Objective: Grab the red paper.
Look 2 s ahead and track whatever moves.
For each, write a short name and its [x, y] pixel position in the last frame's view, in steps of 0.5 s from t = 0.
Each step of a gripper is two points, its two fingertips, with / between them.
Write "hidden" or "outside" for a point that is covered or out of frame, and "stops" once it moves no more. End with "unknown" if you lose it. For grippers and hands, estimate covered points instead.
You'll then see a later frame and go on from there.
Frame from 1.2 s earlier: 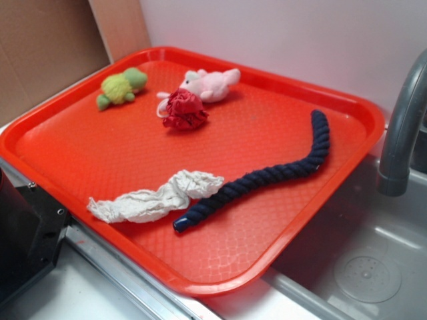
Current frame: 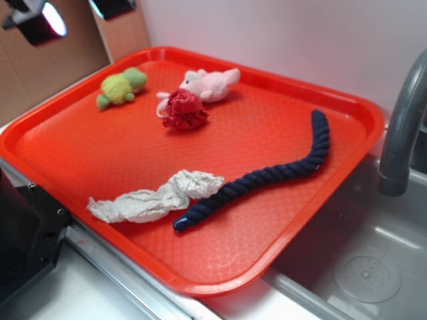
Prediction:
crumpled red paper: [185, 111] [185, 111] [189, 107] [178, 93] [167, 78]
robot's right gripper: [65, 40]/[120, 18] [128, 86]/[176, 64] [165, 114]/[210, 97] [182, 122]/[226, 111] [173, 116]/[208, 109]

